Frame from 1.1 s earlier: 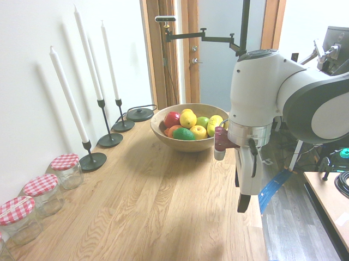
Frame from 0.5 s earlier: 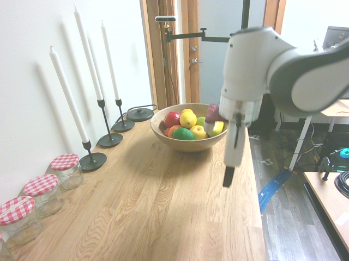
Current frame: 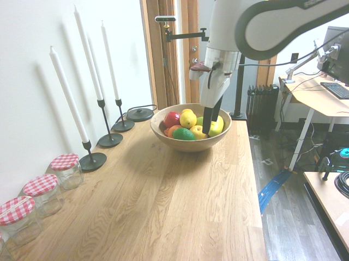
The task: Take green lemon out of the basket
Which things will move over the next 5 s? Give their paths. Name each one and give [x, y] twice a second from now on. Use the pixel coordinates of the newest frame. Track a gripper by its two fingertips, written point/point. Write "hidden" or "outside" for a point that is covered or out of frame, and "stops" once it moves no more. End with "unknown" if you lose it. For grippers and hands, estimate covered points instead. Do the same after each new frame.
gripper: [214, 121]/[207, 132] [201, 115]/[194, 125] [196, 127]/[189, 137] [193, 128]/[186, 138] [194, 130]/[187, 138] [194, 133]/[190, 137] [192, 133]/[192, 133] [193, 126]/[193, 126] [195, 124]/[194, 126] [191, 119]/[186, 125] [186, 126]/[180, 135]

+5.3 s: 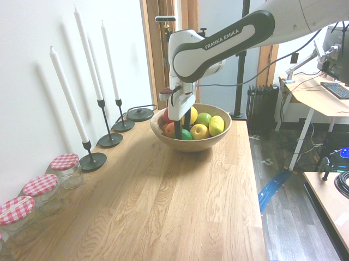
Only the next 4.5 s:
dark green lemon: [183, 136] [183, 136] [184, 136] [185, 135] [173, 114] [164, 136] [157, 163] [149, 190] [149, 195] [145, 198]
gripper: [186, 131]/[180, 140] [186, 132]/[179, 141] [186, 133]/[181, 141] [186, 131]/[182, 137] [174, 109]/[170, 114] [156, 124]/[150, 131] [151, 170]/[147, 182] [149, 185]/[144, 198] stops

